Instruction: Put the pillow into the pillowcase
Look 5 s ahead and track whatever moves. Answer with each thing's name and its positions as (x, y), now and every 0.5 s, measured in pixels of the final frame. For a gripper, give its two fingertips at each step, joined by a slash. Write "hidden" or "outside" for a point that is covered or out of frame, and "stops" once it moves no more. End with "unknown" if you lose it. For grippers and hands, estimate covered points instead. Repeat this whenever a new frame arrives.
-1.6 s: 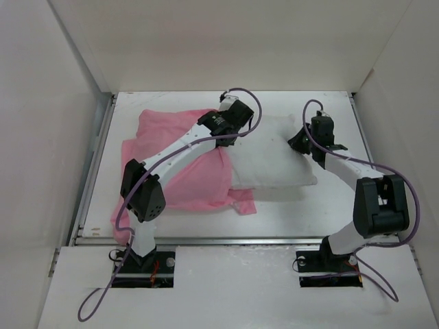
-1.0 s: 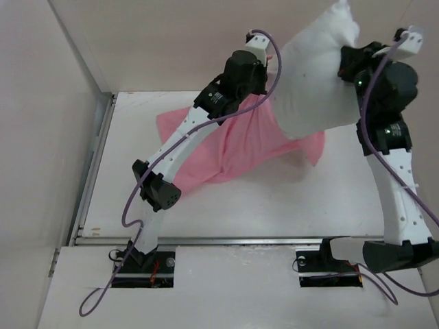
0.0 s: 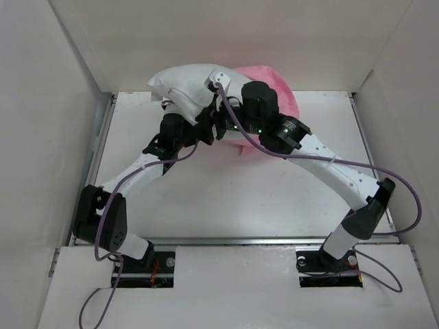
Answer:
white pillow: (207, 101) (203, 100) (200, 98) (203, 85) (214, 53) (244, 45) (249, 50) (252, 54) (250, 58) (263, 60) (256, 58)
pink pillowcase: (257, 107) (253, 110) (249, 113) (247, 111) (249, 95) (291, 84) (265, 100) (239, 115) (242, 114) (247, 124) (241, 105)
robot's left gripper: (199, 131)/(200, 131) (187, 130)/(188, 129) (184, 128)/(184, 128) (182, 123)/(183, 123) (172, 56)/(173, 55) (217, 57)/(218, 57) (207, 81)/(208, 80) (199, 56)/(200, 56) (198, 67)/(199, 67) (202, 67)/(203, 67) (184, 37)/(185, 37)
robot's right gripper: (187, 130)/(196, 118) (239, 65)/(267, 52) (262, 61)/(284, 56) (258, 87)/(259, 87) (281, 35)/(281, 35) (289, 16)/(289, 16) (265, 78)/(265, 78) (279, 44)/(279, 44) (302, 22)/(302, 22) (327, 13)/(327, 13) (308, 4)/(308, 4)

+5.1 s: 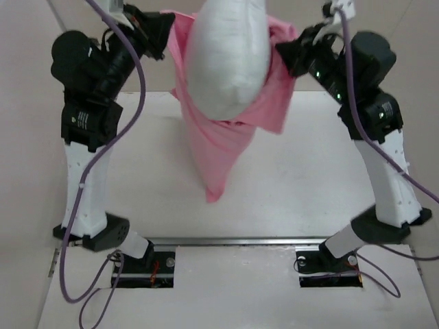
white pillow: (226, 58) (223, 42) (223, 32) (221, 25) (218, 18) (198, 34) (180, 41) (202, 103) (221, 144) (216, 142) (204, 139)
pink pillowcase: (226, 99) (222, 101) (226, 104) (229, 93) (233, 82) (211, 104) (176, 90) (190, 118) (211, 145) (208, 144) (201, 141)
robot's left gripper: (170, 10)/(172, 10) (190, 41)/(191, 41) (208, 62)/(209, 63) (188, 40)/(189, 40) (168, 25)/(169, 25) outside outside (198, 60)/(220, 72) (224, 88)/(244, 102) (270, 130)/(290, 145) (264, 127)/(288, 137)
robot's right gripper: (279, 40)/(279, 40) (289, 22)/(289, 22) (291, 21)/(291, 21) outside outside (293, 24)/(293, 24) (227, 46)/(227, 46) (269, 106)/(271, 106) (293, 122)/(317, 130) (310, 138)/(319, 147) (265, 150)/(268, 151)

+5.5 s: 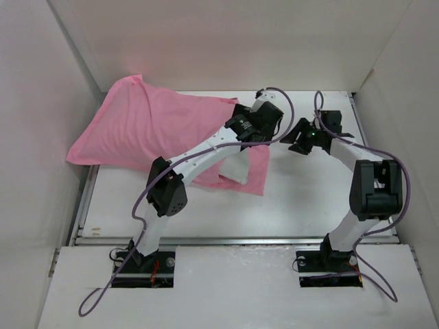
white pillow: (173, 134) (173, 134) (168, 130) (166, 125) (165, 125) stops
pink pillowcase: (171, 136) (171, 136) (168, 133) (161, 128) (158, 129) (157, 130) (156, 130) (156, 130) (156, 130) (156, 130) (160, 131)
robot's left gripper: (235, 127)/(260, 135) (223, 131)/(245, 138) (222, 134)/(224, 135) (204, 95)/(207, 95) (213, 111)/(215, 111) (212, 113)/(214, 113) (210, 115)/(212, 115) (206, 113)/(208, 113) (204, 117)/(206, 117) (201, 113)/(203, 113) (200, 113)/(202, 113)
robot's right gripper: (279, 140)/(287, 148) (283, 135)/(297, 144) (282, 138)/(297, 146) (244, 131)/(260, 133) (233, 133)/(245, 137) (223, 151)/(231, 155) (214, 146)/(224, 151) (215, 150)/(215, 150) (230, 124)/(230, 124) (225, 151)/(231, 152) (244, 116)/(253, 121)

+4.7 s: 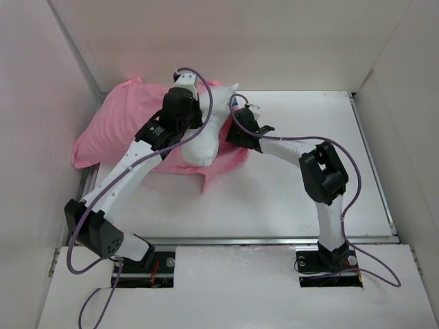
white pillow: (162, 127) (163, 127) (164, 127) (166, 126) (170, 128) (186, 129) (186, 123) (197, 119) (205, 118) (206, 116) (203, 112)
pink pillowcase: (157, 130) (162, 131) (160, 131) (160, 130) (165, 132) (187, 133) (191, 128) (202, 122) (209, 119) (210, 118) (209, 115)
robot's left gripper: (199, 112)/(201, 112) (203, 115)/(205, 115) (208, 115)/(210, 115) (203, 108)/(205, 108) (204, 108)/(206, 108) (217, 113)/(219, 113) (216, 118)/(218, 118) (230, 121)/(232, 121) (235, 117)/(252, 124) (252, 118)/(268, 125) (246, 117)/(248, 117)
robot's right gripper: (229, 138)/(238, 141) (242, 116)/(253, 120) (222, 137)/(233, 139) (209, 126)/(221, 131) (235, 134)/(235, 134) (266, 141)/(266, 141) (288, 141)/(288, 141) (289, 105)/(289, 105) (286, 87)/(286, 87) (269, 100)/(269, 100) (279, 117)/(279, 117)

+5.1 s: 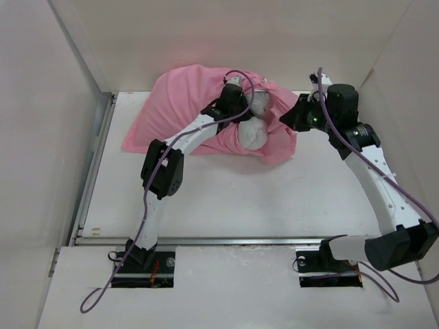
white pillow: (202, 110) (200, 110) (198, 110) (200, 111) (203, 112) (206, 114) (208, 115) stops
pink pillowcase: (209, 114) (206, 114) (206, 115) (207, 116) (209, 118) (212, 119) (214, 121) (214, 121) (213, 119) (216, 120) (217, 120)
robot's left gripper: (247, 115)/(248, 115) (243, 119)/(260, 118) (237, 100)/(260, 104) (246, 107)/(267, 111) (235, 105)/(259, 110) (236, 123)/(259, 135) (252, 151)/(270, 169) (254, 151)/(259, 155) (261, 139)/(266, 142) (262, 141)/(282, 152) (239, 118)/(264, 129)
robot's right gripper: (280, 118)/(280, 118) (266, 111)/(266, 111) (281, 100)/(281, 100) (272, 106)/(272, 106) (295, 104)/(304, 108) (295, 139)/(308, 144) (291, 149)/(299, 153) (283, 151)/(292, 156) (282, 148)/(282, 148) (286, 148)/(286, 148) (287, 136)/(298, 139)

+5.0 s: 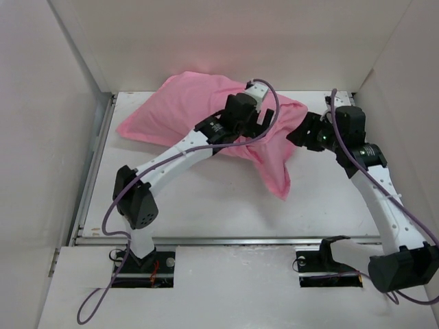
white pillow: (209, 115) (207, 117) (207, 127) (207, 127) (206, 127) (206, 127) (201, 126) (197, 124) (198, 122) (206, 117) (215, 115)
pink pillowcase: (217, 120) (214, 121) (213, 132) (213, 132) (213, 132) (212, 132) (207, 130) (203, 129) (205, 127) (211, 121) (218, 117)
robot's left gripper: (239, 118)/(264, 129) (241, 115)/(262, 123) (242, 111)/(260, 120) (242, 118)/(258, 126) (249, 138)/(260, 144) (248, 139)/(256, 143) (231, 134)/(253, 140) (172, 103)/(201, 100) (146, 108)/(173, 100) (136, 110)/(161, 103) (123, 142)/(145, 131)
robot's right gripper: (287, 136)/(298, 139) (289, 143)/(301, 146) (287, 144)/(299, 146) (278, 155)/(289, 157) (275, 157)/(278, 158) (271, 149)/(271, 149) (257, 128)/(257, 128) (256, 118)/(272, 121) (245, 123)/(258, 126) (271, 93)/(288, 98) (298, 124)/(318, 133)

